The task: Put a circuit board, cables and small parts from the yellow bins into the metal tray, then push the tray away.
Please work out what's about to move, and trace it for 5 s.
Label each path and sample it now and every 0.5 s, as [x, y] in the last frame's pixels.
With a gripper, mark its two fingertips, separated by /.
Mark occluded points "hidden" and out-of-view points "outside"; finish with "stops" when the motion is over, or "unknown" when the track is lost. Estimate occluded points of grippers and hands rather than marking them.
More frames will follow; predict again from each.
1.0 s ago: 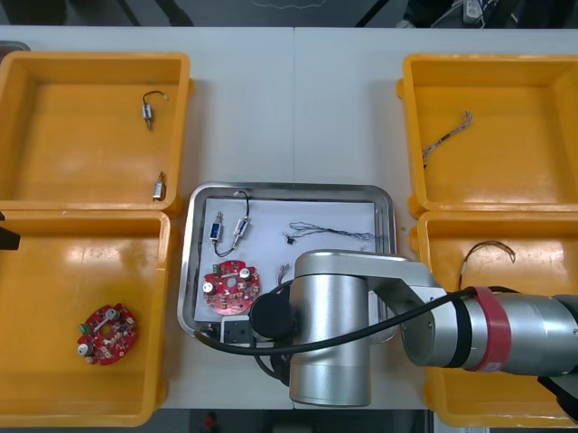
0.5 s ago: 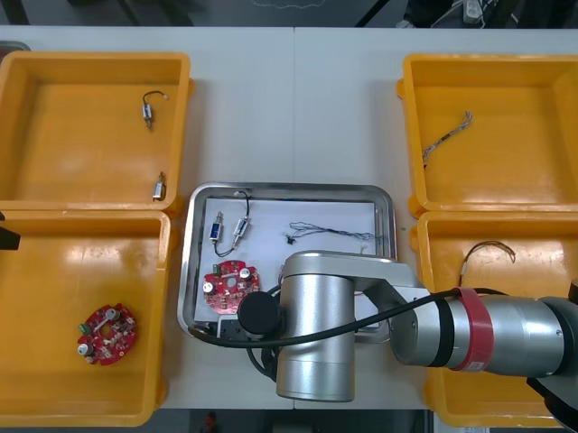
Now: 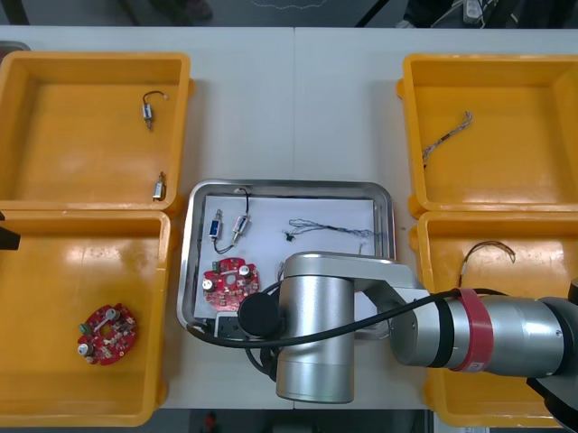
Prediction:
metal tray: [286, 258] [292, 236] [288, 209] [290, 179] [293, 153] [295, 130] [291, 112] [293, 97] [295, 90] stops
red circuit board: [230, 285] [236, 264] [232, 235] [237, 204] [239, 177] [241, 155] [239, 139] [242, 124] [245, 116] stops
small solenoid with wire: [215, 229] [223, 209] [219, 183] [223, 157] [226, 133] [228, 113] [224, 97] [228, 83] [231, 75] stops
small solenoid with wire: [240, 223] [248, 204] [246, 179] [248, 152] [251, 128] [252, 108] [247, 92] [251, 78] [254, 70] [255, 66] [255, 65]
gray cable: [326, 229] [331, 214] [326, 186] [328, 158] [330, 133] [329, 112] [324, 95] [325, 82] [327, 75] [328, 71] [328, 70]
multicolored cable: [324, 286] [327, 268] [322, 235] [325, 204] [327, 176] [328, 152] [323, 135] [325, 121] [327, 114] stops
robot's right gripper: [285, 336]/[285, 326] [286, 316]/[287, 307] [284, 279]/[285, 271] [289, 240]/[290, 233] [292, 210]/[292, 203] [295, 186]/[295, 179] [287, 169]/[287, 163] [291, 155]/[292, 149] [294, 143]/[295, 137] [292, 151]/[293, 124] [284, 172]/[289, 143]

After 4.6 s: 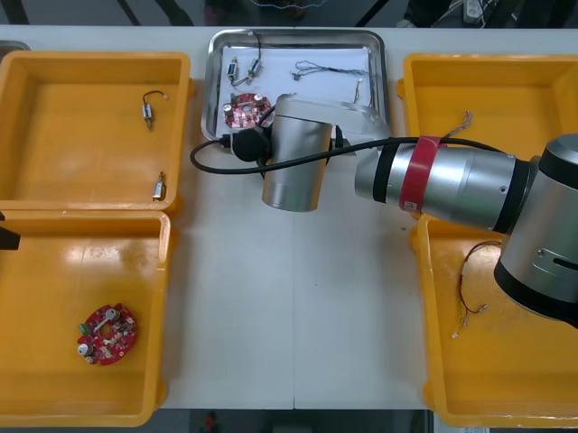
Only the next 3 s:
robot's right gripper: [293, 152]/[294, 125] [286, 182]/[294, 153] [341, 207]/[365, 184] [427, 221]/[457, 211] [509, 231]/[543, 227] [533, 238]/[567, 239] [535, 239]/[569, 241]

